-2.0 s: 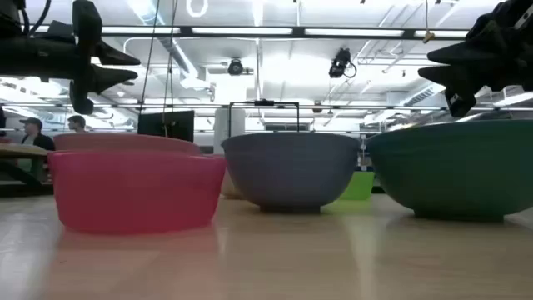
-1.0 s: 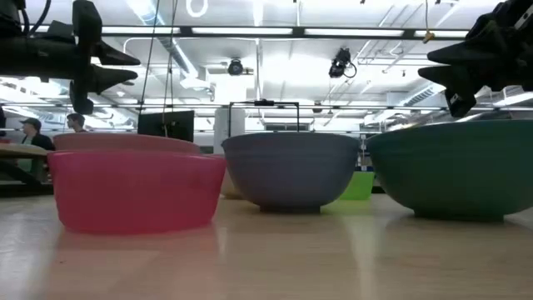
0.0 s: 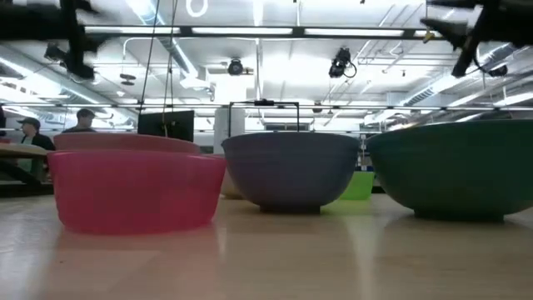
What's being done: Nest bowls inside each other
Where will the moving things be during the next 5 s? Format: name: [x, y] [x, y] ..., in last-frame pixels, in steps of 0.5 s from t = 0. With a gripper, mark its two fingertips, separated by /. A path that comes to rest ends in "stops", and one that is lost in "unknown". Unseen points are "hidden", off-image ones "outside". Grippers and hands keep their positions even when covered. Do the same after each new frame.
gray-blue bowl: [291, 171] [291, 171] [291, 171] [291, 171] [291, 171] [291, 171] [291, 171] [291, 171] [294, 163] [309, 103] [411, 56]
robot's left gripper: [125, 24]/[123, 10] [177, 5]/outside [229, 2]/outside outside outside [201, 18]/[205, 8] [193, 39]/[198, 28] [194, 39]/[200, 28] [196, 41]/[201, 32] stops
robot's right gripper: outside/[423, 10] outside/[393, 3] outside outside/[310, 8] outside/[293, 9] [304, 55]/[312, 66] [326, 100]/[334, 110] [323, 149]/[333, 157] [321, 156]/[322, 157] [321, 115]/[321, 115] [422, 62]/[422, 62]

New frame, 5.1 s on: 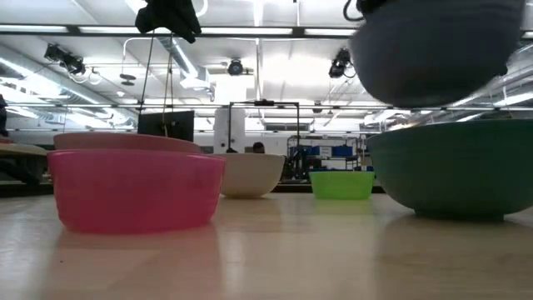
gray-blue bowl: [436, 47] [462, 141] stops
salmon pink bowl: [127, 170] [127, 170] [127, 170] [127, 170] [132, 170] [137, 169] [198, 128] [274, 76] [351, 24] [383, 42] [415, 60]
robot's left gripper: [196, 42]/[201, 34] [195, 42]/[201, 35] [162, 59]/[166, 53] [85, 118]/[93, 116] [91, 136]/[101, 133] [106, 171]/[114, 169] [121, 164]/[121, 164] [243, 74]/[243, 73] [330, 70]/[330, 70] [351, 95]/[351, 94] [376, 102]/[377, 99]
robot's right gripper: [437, 69]/[437, 69] [450, 85]/[452, 92] [414, 82]/[422, 87] [388, 53]/[400, 61] [384, 54]/[396, 62] [384, 54]/[396, 62] [383, 55]/[394, 63] [370, 50]/[381, 57] [372, 37]/[383, 45] stops

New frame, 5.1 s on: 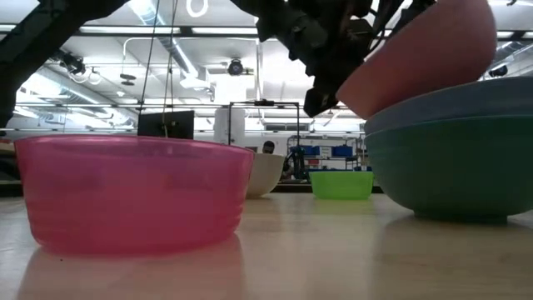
gray-blue bowl: [463, 138] [458, 141] [455, 142] stops
dark green bowl: [462, 168] [457, 168] [454, 168] stops
salmon pink bowl: [421, 63] [436, 101] [441, 118] [440, 119] [440, 120] [443, 117] [447, 115] [449, 114] stops
robot's left gripper: [377, 100]/[380, 95] [384, 91]/[388, 79] [379, 88]/[389, 59] [364, 30]/[369, 0] [288, 9]/outside outside outside outside outside [188, 6]/outside [187, 9]/outside
robot's right gripper: [371, 37]/[382, 46] [372, 38]/[383, 46] [373, 39]/[384, 47] [377, 41]/[388, 49] [427, 38]/[434, 49] [408, 69]/[415, 79] [357, 38]/[362, 48] [339, 75]/[344, 82] [300, 60]/[303, 65] [251, 59]/[255, 67] [238, 104]/[244, 117]

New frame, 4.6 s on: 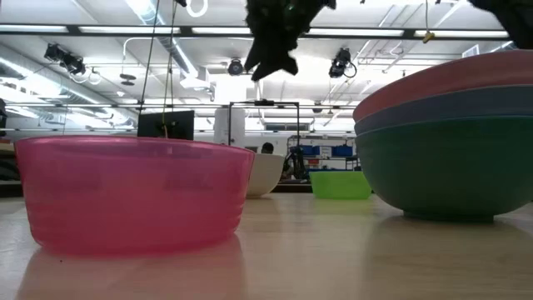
beige bowl: [246, 175] [246, 175] [254, 174] [272, 149] [335, 46] [410, 26] [442, 76] [447, 91] [451, 100] stops
robot's left gripper: [187, 7]/outside [188, 8]/outside [189, 8]/outside [188, 9]/outside [188, 23]/[199, 15] [197, 37]/[207, 29] [198, 36]/[207, 28] [198, 36]/[207, 28] [178, 59]/[182, 54] [138, 114]/[145, 110] [134, 152]/[145, 151]
robot's right gripper: [245, 67]/[250, 78] [240, 119]/[245, 131] [247, 170]/[251, 175] [251, 150]/[251, 150] outside outside outside [378, 19]/[384, 29] [316, 67]/[324, 71] [327, 34]/[334, 40] [333, 30]/[339, 36]

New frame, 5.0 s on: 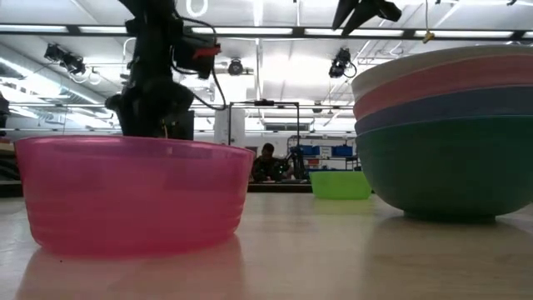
translucent yellow bowl: hidden hidden hidden [291, 55] [355, 30] [391, 27] [405, 30] [403, 33] [402, 35] [402, 41] [412, 52]
robot's left gripper: [134, 152]/[145, 151] [130, 194]/[141, 195] [181, 154]/[182, 154] [311, 25]/[311, 25] outside outside outside outside outside outside outside
robot's right gripper: [333, 30]/[339, 36] [330, 30]/[336, 36] [340, 26]/[346, 32] outside outside/[421, 5] [403, 6]/[410, 12] [403, 5]/[410, 11] [403, 5]/[410, 11] [399, 3]/[406, 9] stops

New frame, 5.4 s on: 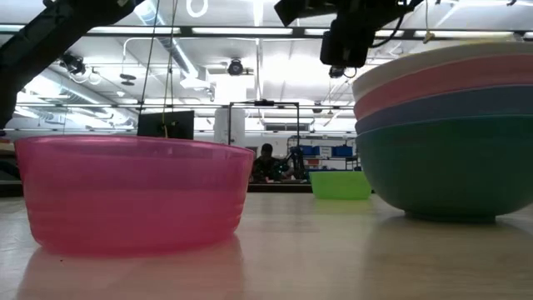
translucent lime green bowl: [341, 185] [341, 185] [341, 185] [341, 185] [341, 185] [341, 185] [341, 185] [345, 145] [394, 77] [441, 26] [436, 52]
robot's left gripper: [412, 5]/outside [380, 18]/outside [239, 51]/[254, 24] [192, 8]/outside [169, 14]/outside [155, 50]/[167, 38] [154, 47]/[166, 34] [154, 46]/[165, 34] [171, 44]/[180, 31] [179, 30]/[189, 11] [173, 8]/outside
robot's right gripper: [399, 3]/[405, 9] [395, 7]/[401, 13] [370, 39]/[376, 44] [321, 107]/[328, 112] [319, 122]/[325, 125] [313, 133]/[321, 138] [314, 178]/[324, 179] [328, 170]/[328, 170] outside [455, 14]/[455, 14] [454, 49]/[450, 56]

